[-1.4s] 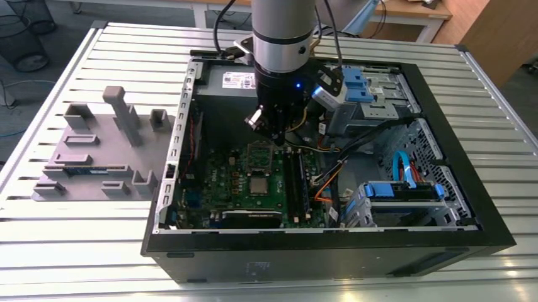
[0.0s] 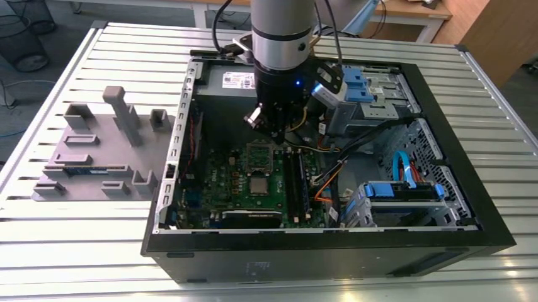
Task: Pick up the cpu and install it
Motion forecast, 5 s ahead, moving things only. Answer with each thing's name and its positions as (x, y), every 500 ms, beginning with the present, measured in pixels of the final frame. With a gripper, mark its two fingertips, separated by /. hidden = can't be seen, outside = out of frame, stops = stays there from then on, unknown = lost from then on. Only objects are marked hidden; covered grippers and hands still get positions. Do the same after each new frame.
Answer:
metal CPU socket load plate: (260, 157) (259, 157) (259, 158) (259, 159) (259, 161) (259, 164) (259, 168) (258, 182) stops
gripper: (280, 147)/(279, 147) (279, 148)/(279, 148) (280, 150)/(279, 150) (280, 153)/(280, 153) (280, 156)/(280, 157) (281, 160)/(281, 161) (281, 165)/(281, 166) stops

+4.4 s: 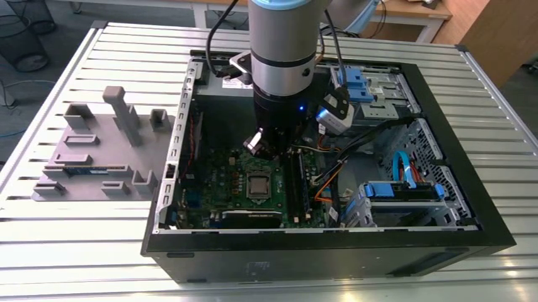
gripper: (282, 168)/(281, 169) (282, 168)/(281, 169) (282, 169)/(281, 169) (280, 170)/(280, 171) (279, 171)/(279, 172) (277, 172)/(277, 172) (270, 172)/(269, 172) (269, 176)/(268, 176) (269, 180)/(268, 180) stops

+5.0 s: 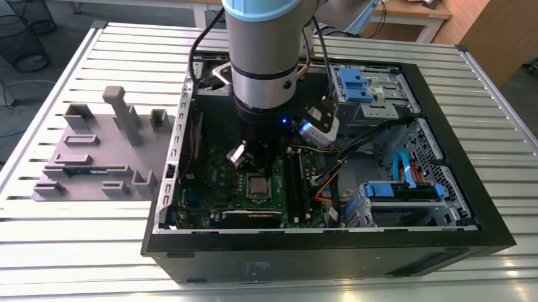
gripper: (268, 181)/(268, 181) (268, 181)/(268, 181) (268, 181)/(268, 181) (269, 179)/(268, 179) (269, 178)/(268, 178) (269, 177)/(269, 177) (269, 174)/(269, 174) (269, 169)/(268, 169) (269, 166)/(269, 167) (269, 163)/(269, 164) (269, 161)/(269, 162)

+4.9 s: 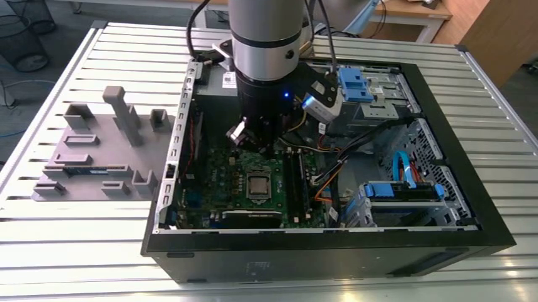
gripper: (269, 162)/(269, 162) (272, 161)/(272, 161) (277, 161)/(277, 161) (277, 161)/(277, 161) (277, 159)/(277, 159) (276, 162)/(276, 162) (276, 163)/(276, 164) (276, 164)/(276, 164) (276, 166)/(276, 166) (276, 170)/(276, 170) (277, 173)/(276, 174)

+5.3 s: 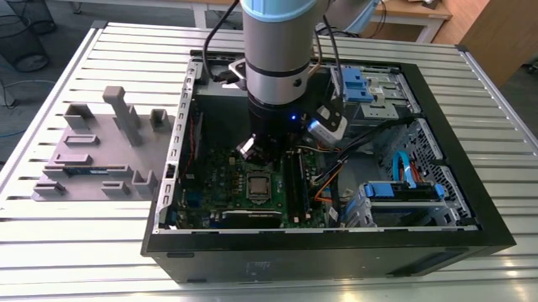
gripper: (276, 176)/(276, 176) (276, 179)/(276, 179) (276, 181)/(276, 181) (276, 182)/(275, 182) (276, 183)/(275, 183) (276, 183)/(275, 183) (276, 184)/(276, 184) (276, 186)/(276, 186) stops

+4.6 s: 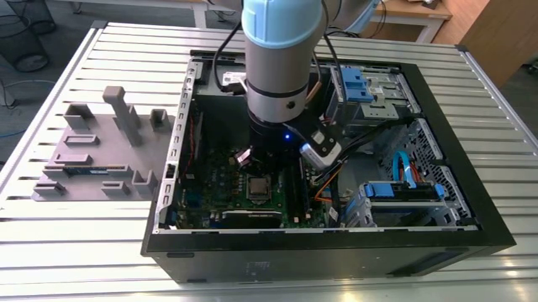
gripper: (276, 188)/(276, 188) (276, 190)/(276, 190) (278, 190)/(277, 191) (278, 192)/(278, 192) (278, 194)/(278, 194) (278, 196)/(278, 196) (279, 198)/(278, 199) stops

